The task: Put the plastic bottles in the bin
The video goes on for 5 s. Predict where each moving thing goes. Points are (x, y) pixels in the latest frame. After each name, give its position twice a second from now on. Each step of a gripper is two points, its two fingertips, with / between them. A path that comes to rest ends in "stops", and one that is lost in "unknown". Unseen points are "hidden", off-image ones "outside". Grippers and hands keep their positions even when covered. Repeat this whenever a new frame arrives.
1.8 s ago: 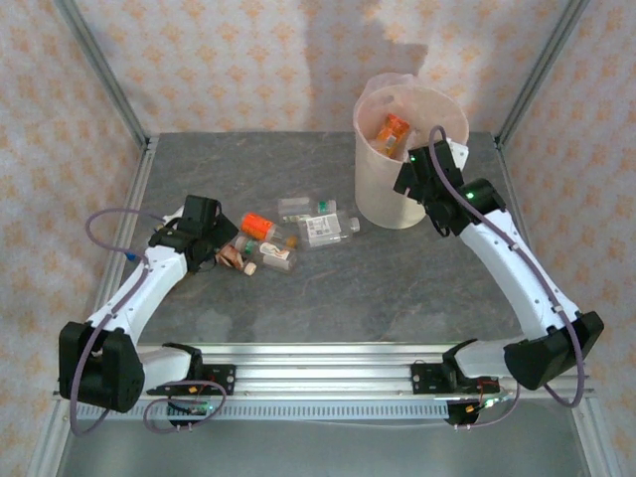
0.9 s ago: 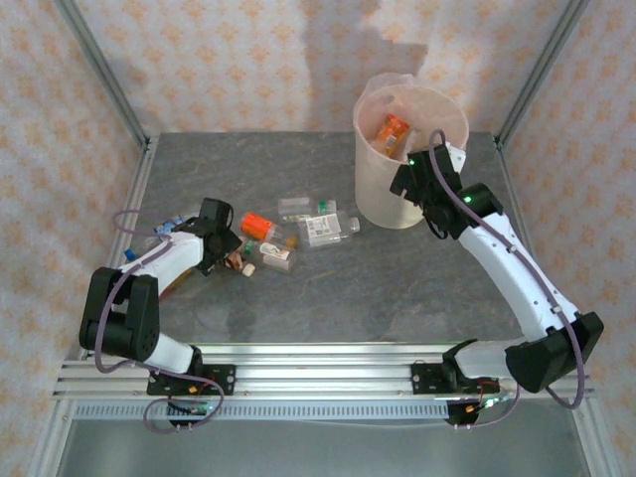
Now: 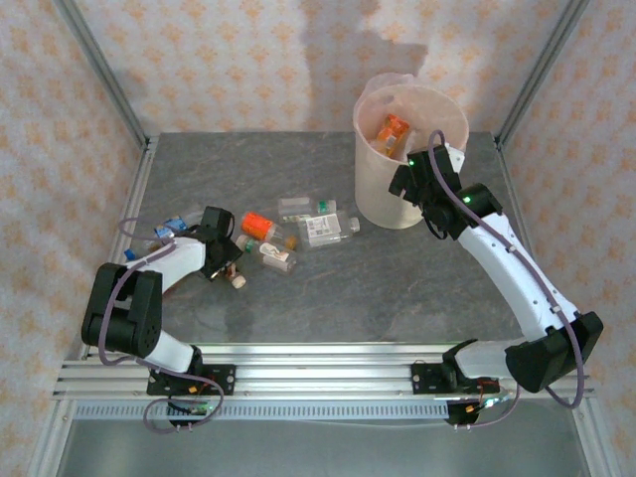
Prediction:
brown-labelled bottle with cream cap: (227, 266) (232, 234) (241, 185) (268, 188) (295, 192) (312, 192) (355, 150) (411, 116) (423, 124) (425, 141) (425, 153)
robot's left gripper: (215, 269)/(231, 255) (216, 243)/(231, 231) (235, 195)/(253, 188) (280, 182)/(297, 186) (310, 187)/(324, 197) (311, 190)/(330, 203) (280, 173)/(313, 191) (242, 176)/(281, 181) (231, 180)/(272, 181) (226, 183)/(268, 183) (222, 191)/(263, 186)
robot's right gripper: (405, 179)/(443, 195) (403, 180)/(441, 196) (394, 181)/(430, 196) (342, 168)/(369, 175) (304, 168)/(328, 166) (303, 169)/(317, 169) (336, 135)/(354, 137) (427, 74)/(447, 85) (422, 97)/(440, 108) (428, 108)/(455, 125) (417, 112)/(454, 129)

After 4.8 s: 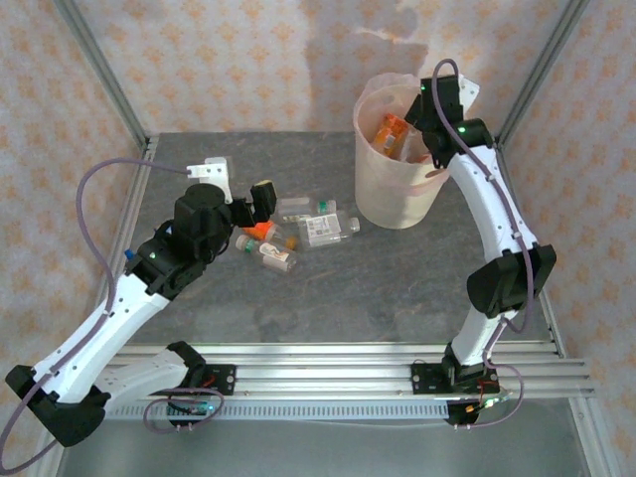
clear bottle with green neck band and cream label: (267, 253) (267, 253) (267, 253) (267, 253) (267, 253) (267, 253) (267, 255) (267, 256) (267, 258) (268, 230) (299, 162)
robot's left gripper: (224, 186)/(266, 183) (201, 204)/(238, 188) (177, 233)/(208, 207) (163, 258)/(186, 226) stops
robot's right gripper: (424, 110)/(458, 128) (400, 129)/(440, 141) (334, 183)/(376, 181) (280, 239)/(311, 227) (265, 257)/(289, 242) (264, 259)/(286, 243) (266, 263)/(286, 246) (266, 272)/(286, 253) (269, 272)/(282, 259) (261, 254)/(275, 242) (291, 184)/(310, 178)

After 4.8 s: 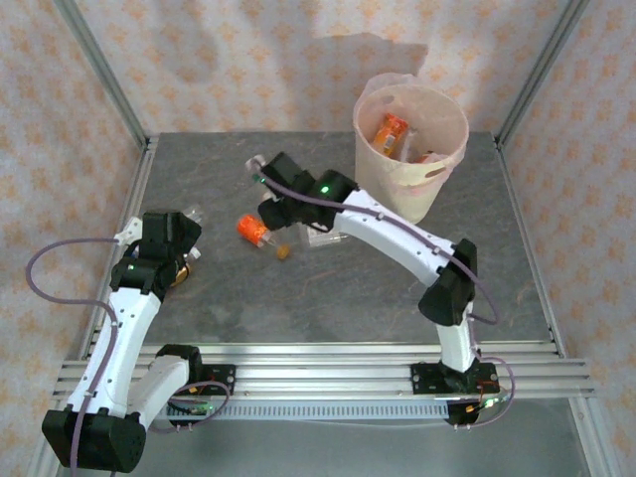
clear bottle with green neck band and cream label: (270, 187) (343, 126) (387, 105) (391, 116) (383, 122) stops
robot's left gripper: (162, 260)/(183, 227) (163, 262)/(185, 229) (167, 262)/(189, 229) (182, 260)/(204, 228) (199, 258)/(223, 230) (204, 252)/(230, 225) (179, 252)/(202, 222) (167, 255)/(190, 223) stops
robot's right gripper: (270, 214)/(288, 204) (322, 143)/(343, 143) (386, 99)/(404, 109) (380, 113)/(396, 125) (377, 110)/(401, 127) (366, 121)/(396, 131) (309, 190)/(339, 186) (258, 256)/(287, 241) (249, 258)/(277, 239) (246, 257)/(273, 238) (247, 250)/(270, 235)

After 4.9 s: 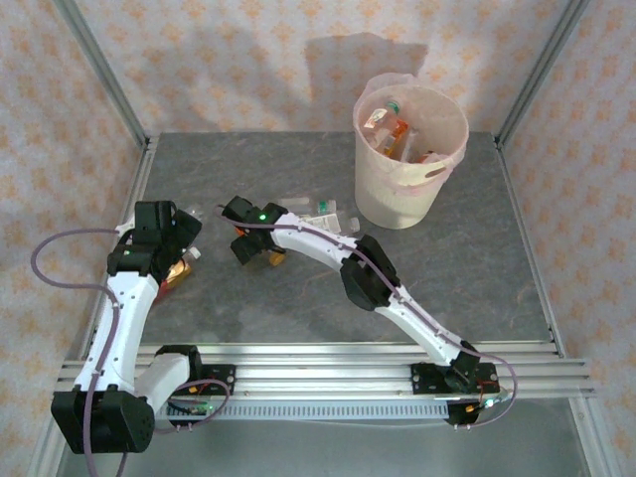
orange-labelled bottle with gold cap: (255, 240) (254, 240) (250, 215) (281, 167) (363, 122) (413, 101) (415, 111) (410, 127) (405, 144) stops
robot's right gripper: (246, 252)/(271, 235) (249, 249)/(264, 239) (242, 234)/(259, 225) (263, 160)/(285, 156) (353, 115)/(375, 120) (406, 92)/(425, 105) (398, 101)/(414, 115) (396, 104)/(422, 126) (406, 96)/(438, 119) (356, 124)/(396, 132) (303, 191)/(341, 178)

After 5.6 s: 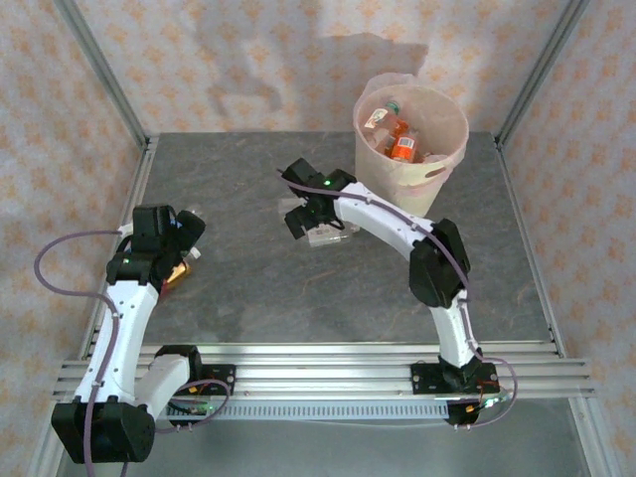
square clear bottle with white label: (328, 230) (328, 230) (329, 232) (335, 244) (330, 265) (327, 275) (327, 276) (328, 274) (328, 269) (331, 266) (334, 266)
robot's left gripper: (170, 256)/(192, 225) (172, 256)/(194, 225) (173, 256)/(194, 224) (174, 254)/(196, 223) (179, 254)/(201, 223) (203, 252)/(230, 229) (264, 278)/(290, 276) (281, 284)/(301, 285) (275, 274)/(293, 274) (286, 255)/(304, 253) (272, 258)/(289, 252)
robot's right gripper: (300, 226)/(331, 209) (301, 221)/(330, 206) (298, 225)/(327, 212) (307, 233)/(338, 224) (310, 251)/(342, 245) (316, 265)/(348, 255) (334, 259)/(367, 252) (335, 269)/(366, 264) (323, 272)/(353, 267) stops

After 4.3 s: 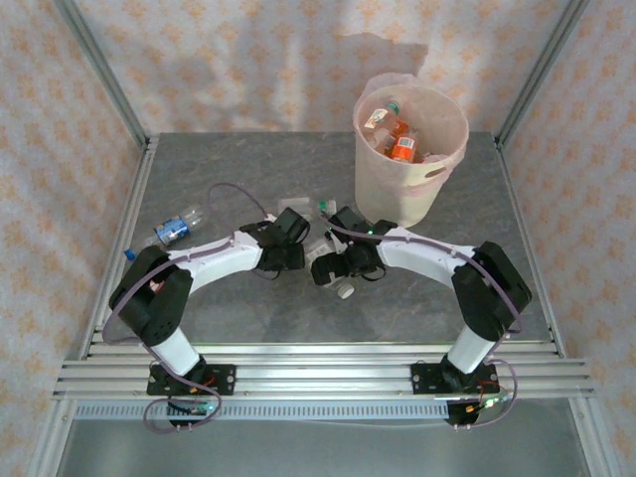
square clear bottle with white label: (329, 266) (333, 266) (335, 263) (335, 203) (395, 114) (412, 113) (411, 123) (418, 135) (419, 143) stops
robot's left gripper: (279, 260)/(297, 259) (284, 255)/(302, 252) (250, 248)/(271, 239) (213, 241)/(248, 223) (204, 238)/(240, 221) (204, 240)/(239, 223) (204, 242)/(239, 225) (205, 242)/(240, 225) (201, 243)/(237, 226) (157, 261)/(185, 230) (157, 296)/(162, 258)
robot's right gripper: (320, 277)/(351, 268) (322, 273)/(354, 262) (326, 272)/(352, 263) (318, 214)/(349, 208) (377, 111)/(410, 121) (395, 101)/(422, 118) (391, 109)/(421, 131) (406, 96)/(440, 118) (401, 99)/(435, 118) (395, 119)/(431, 134) (397, 133)/(435, 146)

